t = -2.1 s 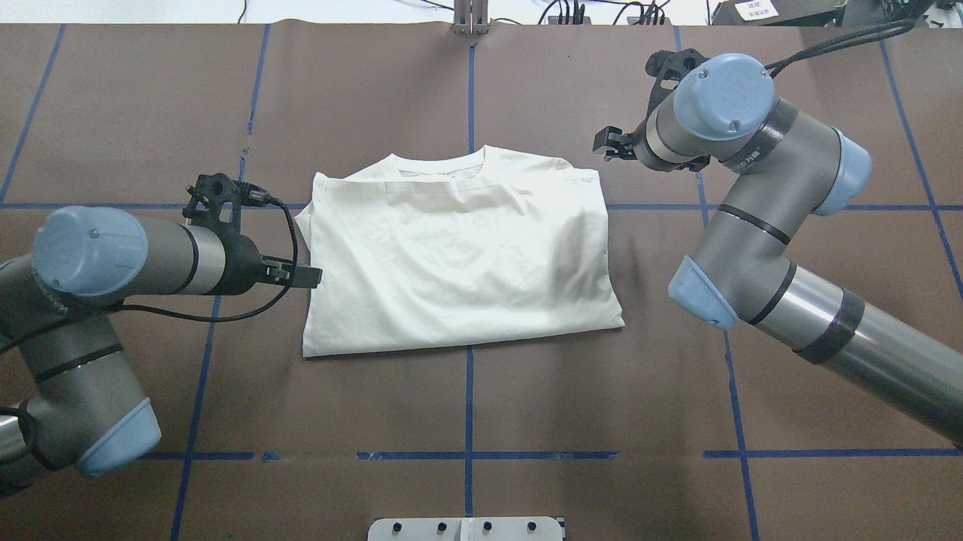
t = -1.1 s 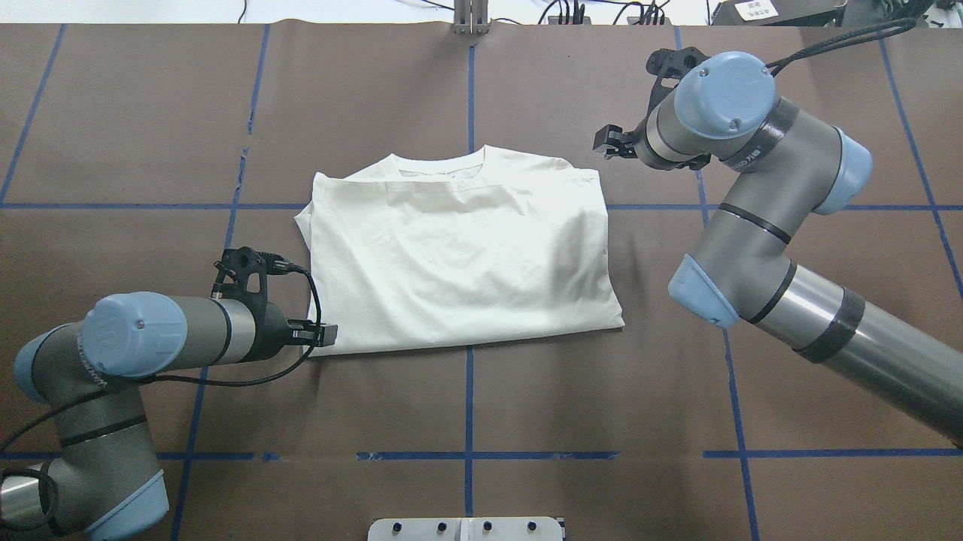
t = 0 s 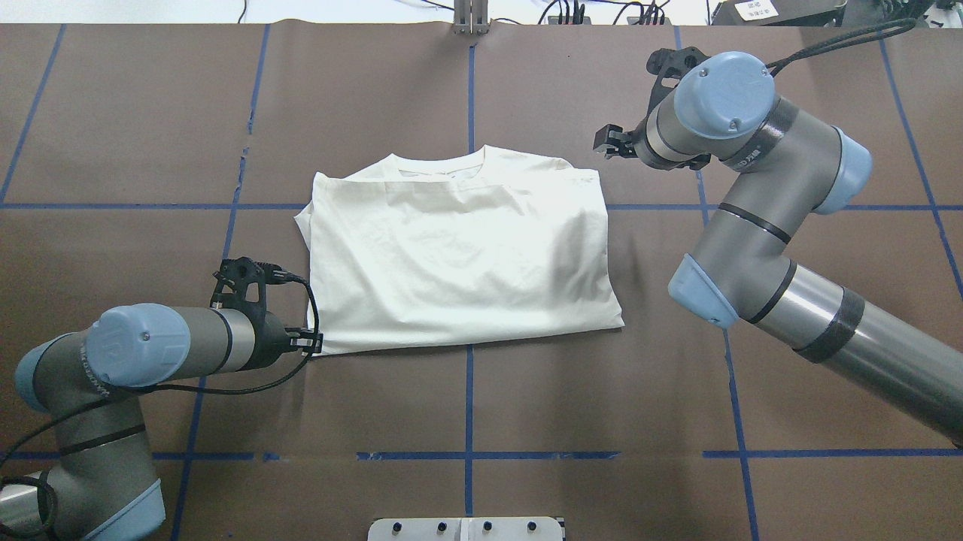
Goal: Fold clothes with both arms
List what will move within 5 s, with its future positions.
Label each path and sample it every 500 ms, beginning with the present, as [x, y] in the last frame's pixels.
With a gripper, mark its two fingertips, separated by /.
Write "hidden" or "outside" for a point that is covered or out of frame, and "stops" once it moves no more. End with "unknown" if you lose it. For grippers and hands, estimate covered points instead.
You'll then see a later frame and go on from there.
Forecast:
white t-shirt: [460, 252] [438, 239] [424, 203] [417, 190] [412, 186] [412, 186] [412, 186] [412, 186] [412, 186] [414, 187] [421, 194]
robot's left gripper: [307, 329]/[308, 329] [271, 230]/[272, 231] [295, 110]/[295, 110] [294, 59]/[305, 63] [241, 45]/[288, 65] [230, 53]/[279, 73] stops
robot's right gripper: [608, 153]/[663, 164] [607, 151]/[662, 162] [607, 145]/[663, 156] [602, 141]/[658, 153] [553, 141]/[604, 157] [503, 151]/[542, 165] [496, 178]/[527, 189] [510, 200]/[537, 208] [511, 207]/[533, 214] [513, 213]/[521, 215] [526, 229]/[527, 229]

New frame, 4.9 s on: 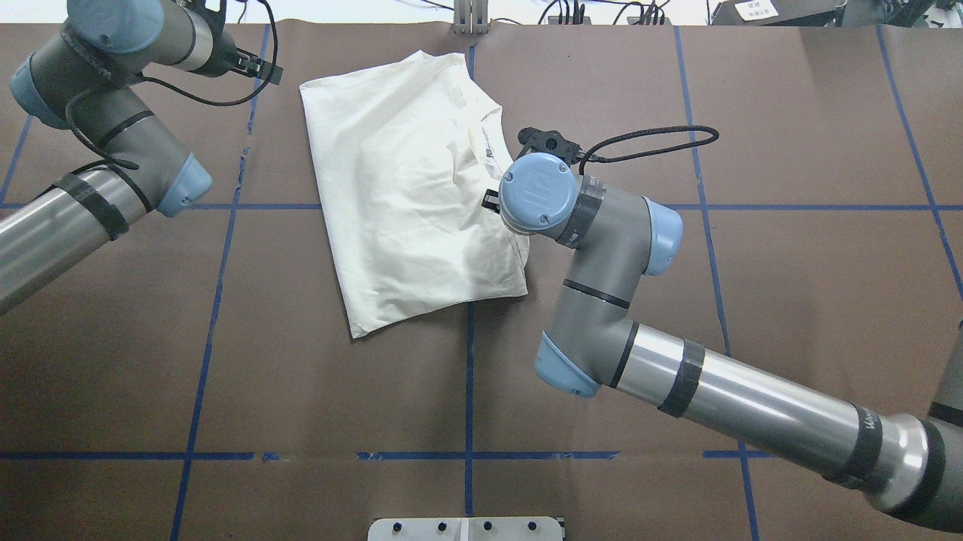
white t-shirt: [417, 189] [435, 210] [450, 224] [456, 228] stops
robot's left gripper: [229, 57]/[277, 76] [230, 56]/[279, 76] [238, 58]/[286, 77] [276, 135]/[323, 143] [301, 240]/[347, 233] [346, 308]/[378, 294] [352, 328]/[383, 314] [353, 342]/[384, 329] [344, 349]/[375, 336] [348, 356]/[379, 344] [354, 358]/[381, 347]
robot's right gripper: [520, 219]/[521, 220] [542, 275]/[544, 275] [538, 286]/[564, 292] [542, 293]/[600, 308] [533, 291]/[588, 315] stops

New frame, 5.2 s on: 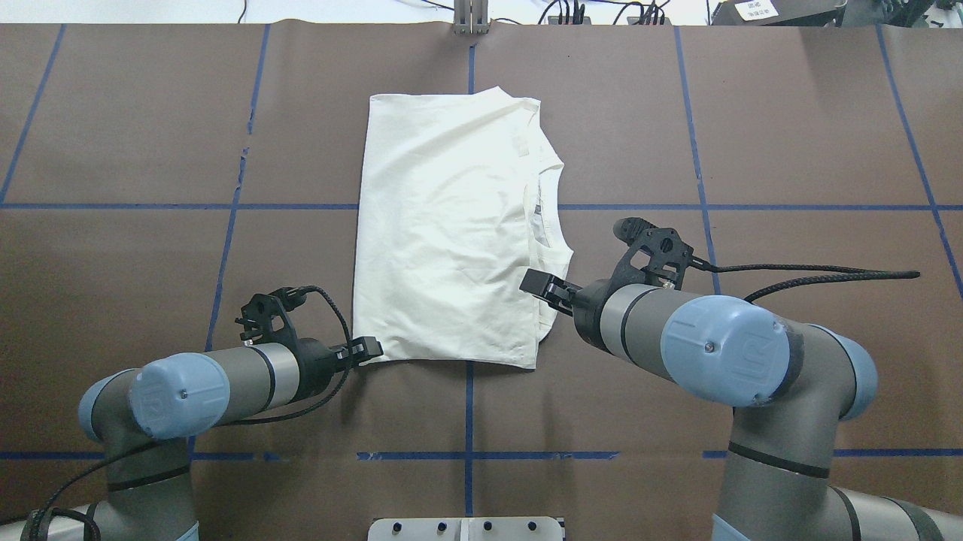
robot's left gripper: [357, 357]/[380, 348] [363, 355]/[376, 351] [371, 353]/[373, 352] stops
robot's right gripper: [531, 287]/[586, 313] [531, 287]/[586, 313] [533, 295]/[584, 322] [525, 301]/[574, 326] [514, 300]/[560, 323] [516, 310]/[559, 331] [515, 319]/[554, 337] [515, 324]/[547, 339] [527, 330]/[531, 332] [527, 325]/[528, 326] [545, 325]/[546, 326]

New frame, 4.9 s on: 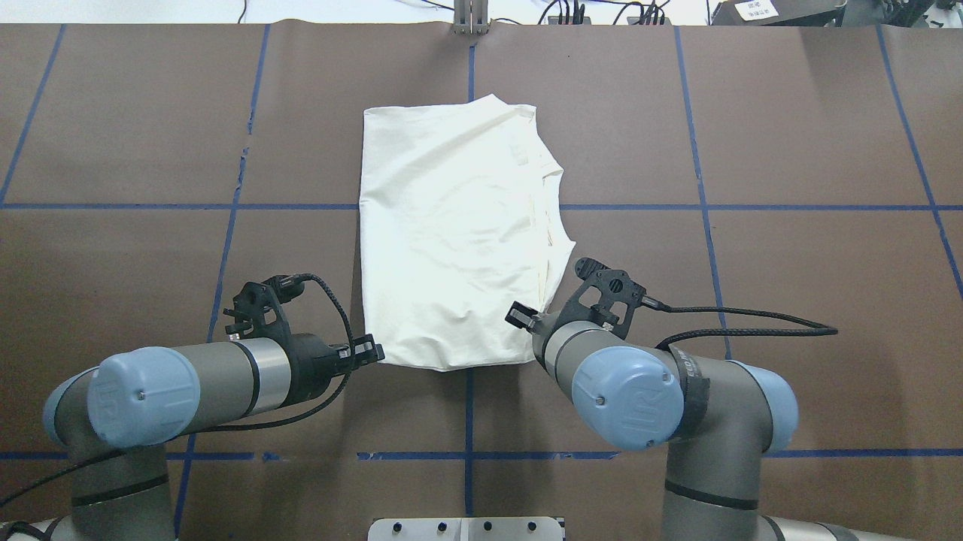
white t-shirt: [459, 234] [458, 260] [458, 285] [457, 311] [461, 309] [464, 306] stops
robot's left gripper: [379, 352]/[381, 351] [346, 382]/[348, 381] [363, 378]/[365, 377] [370, 305]/[372, 305] [374, 272]/[376, 272] [382, 260]/[385, 259] [384, 259]/[386, 259] [382, 258]/[384, 258] [360, 244]/[394, 242] [336, 221]/[393, 222] [336, 221]/[392, 221]
robot's right gripper: [537, 321]/[539, 321] [576, 369]/[577, 369] [559, 345]/[560, 346] [543, 285]/[544, 285] [542, 266]/[543, 267] [535, 263]/[536, 263] [536, 261]/[537, 261] [543, 259]/[544, 259] [524, 243]/[554, 254] [492, 252]/[548, 266] [498, 275]/[553, 281]

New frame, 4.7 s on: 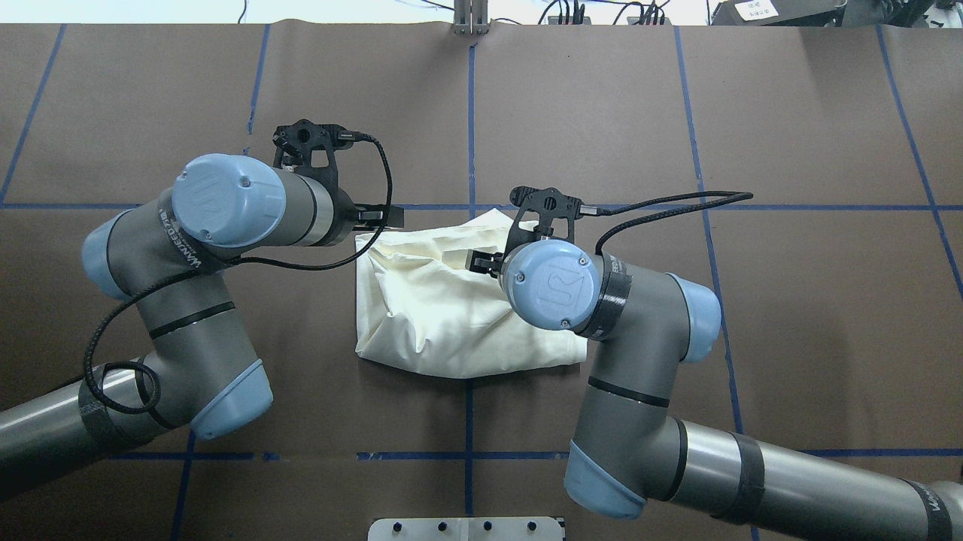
white t-shirt: [466, 299] [466, 299] [466, 299] [466, 299] [466, 299] [466, 299] [466, 299] [466, 299] [480, 286] [486, 280] [487, 280]
robot's left gripper: [335, 220]/[392, 221] [336, 221]/[393, 221] [336, 221]/[393, 221] [336, 222]/[393, 222] [337, 221]/[394, 222] [337, 221]/[393, 221] [337, 221]/[394, 221] [337, 221]/[394, 221] [338, 221]/[394, 222] [344, 226]/[399, 226] [372, 269]/[421, 281]
robot's right gripper: [489, 271]/[545, 280] [507, 267]/[561, 272] [524, 216]/[576, 223] [498, 190]/[549, 201] [504, 215]/[539, 225] [511, 239]/[544, 248] [517, 255]/[533, 260] [526, 258]/[526, 258] [544, 228]/[544, 228] [531, 205]/[549, 210] [525, 163]/[582, 171]

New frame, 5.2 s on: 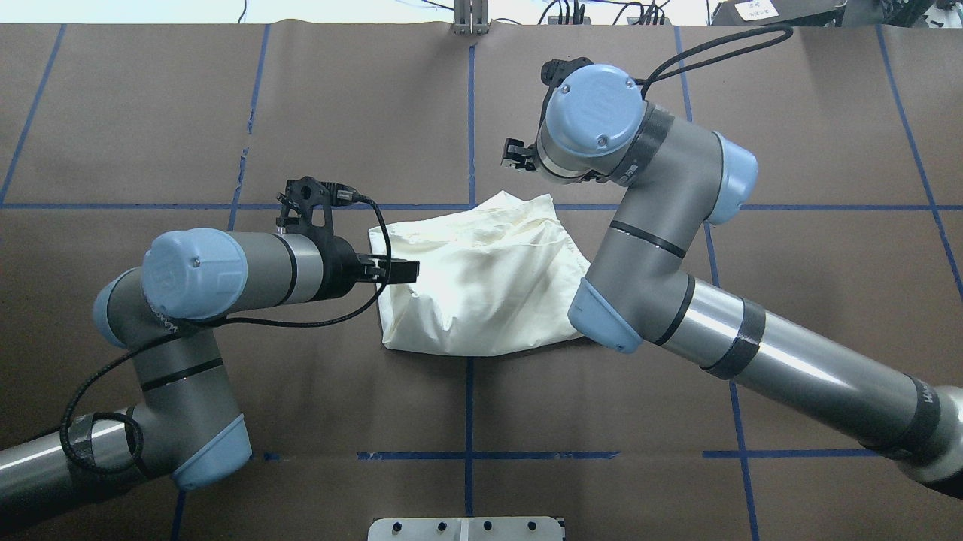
robot's left gripper: [380, 281]/[426, 301] [387, 300]/[427, 331] [402, 319]/[439, 352] [414, 335]/[450, 370] [424, 364]/[456, 402] [423, 364]/[450, 404] [396, 316]/[422, 351] [413, 324]/[450, 334] [434, 339]/[474, 337] [430, 356]/[467, 353] [428, 357]/[465, 354]
robot's right gripper: [531, 158]/[590, 164] [541, 154]/[600, 160] [551, 153]/[610, 159] [553, 152]/[613, 158] stops

